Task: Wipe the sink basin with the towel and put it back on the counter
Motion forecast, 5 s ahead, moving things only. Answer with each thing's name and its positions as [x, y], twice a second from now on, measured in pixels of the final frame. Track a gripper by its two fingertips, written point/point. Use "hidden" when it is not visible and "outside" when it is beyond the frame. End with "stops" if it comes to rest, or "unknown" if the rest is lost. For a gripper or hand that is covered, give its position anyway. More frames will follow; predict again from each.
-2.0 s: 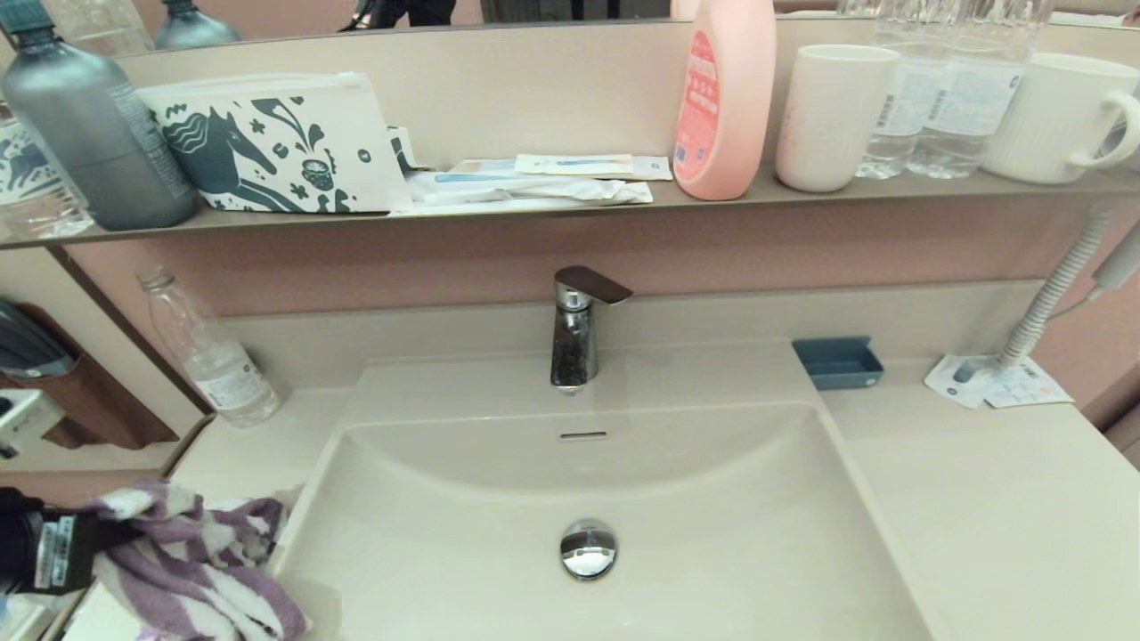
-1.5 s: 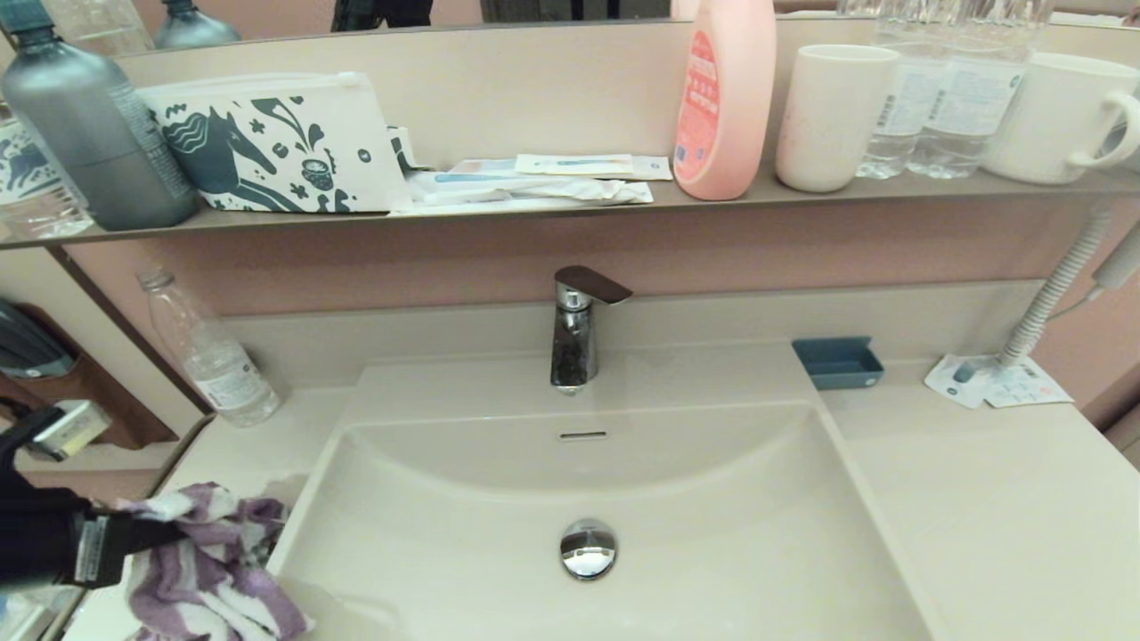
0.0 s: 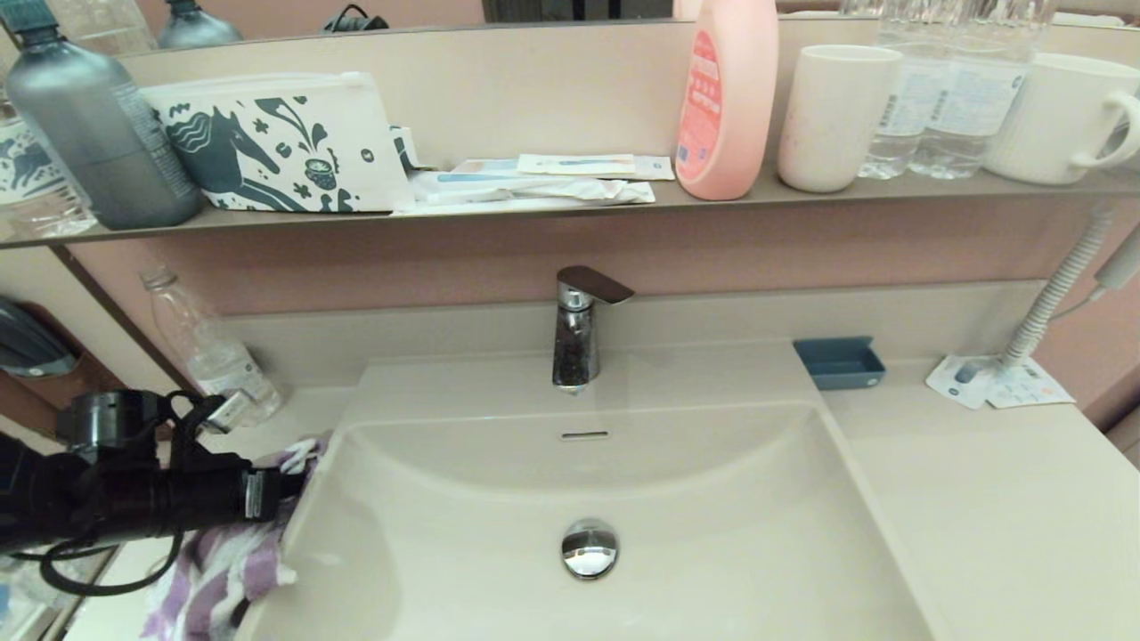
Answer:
purple and white striped towel: [226, 552] [241, 540] [244, 527] [244, 520] [241, 525] [230, 540] [209, 571] [206, 575] [212, 552] [217, 542] [207, 556]
robot's left gripper: [329, 479]/[331, 480] [361, 443]/[363, 443] [374, 410]/[376, 410] [379, 380]/[381, 380] [372, 385]/[374, 384] [357, 439]/[359, 439] [312, 517]/[315, 516] [287, 502]/[290, 501] [279, 475]/[281, 475] [279, 460]/[282, 460] [260, 505]/[263, 505]

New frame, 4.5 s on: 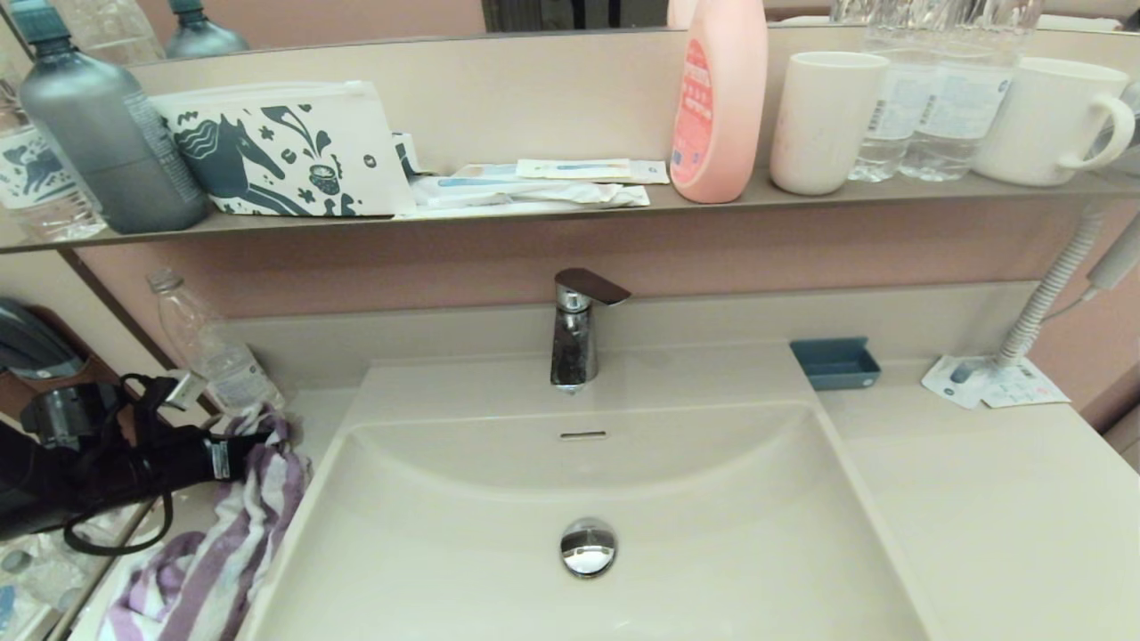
purple and white striped towel: [217, 541] [208, 555] [199, 568] [192, 575] [192, 571] [192, 566] [191, 585] [189, 598] [190, 596] [194, 584] [196, 580]
robot's left gripper: [279, 459]/[281, 460] [261, 500]/[264, 500] [223, 568]/[227, 568] [224, 542]/[228, 541] [240, 487]/[244, 486] [190, 517]/[195, 517] [148, 597]/[155, 596] outside outside [40, 637]/[182, 613] [206, 575]/[211, 574]

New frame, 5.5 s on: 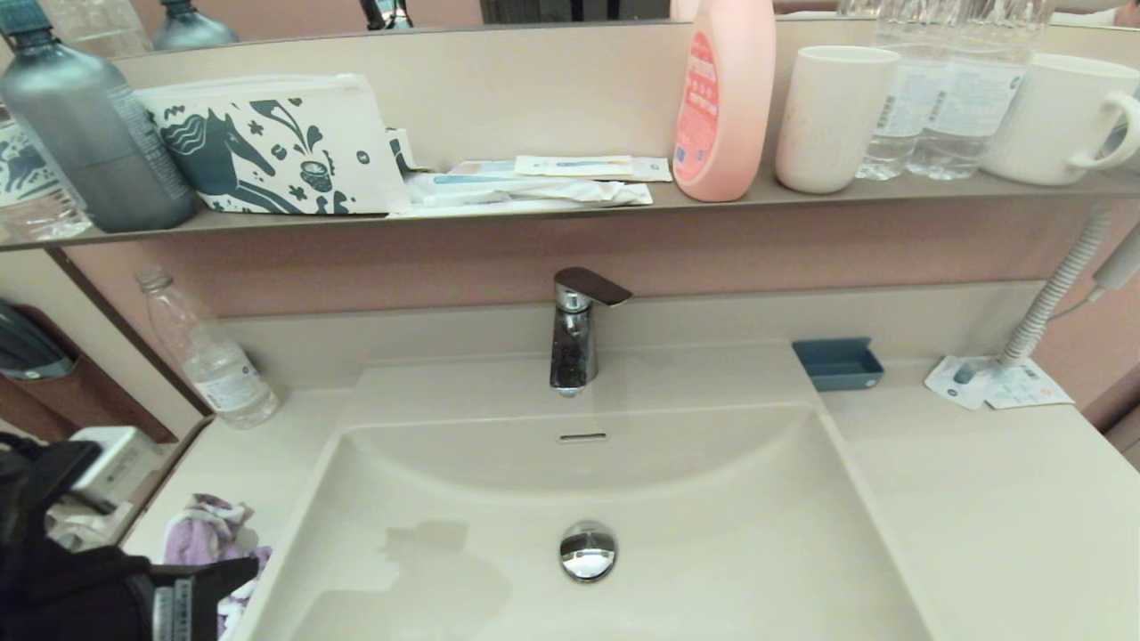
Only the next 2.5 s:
robot's left gripper: [248, 571]/[250, 571] outside outside outside outside outside

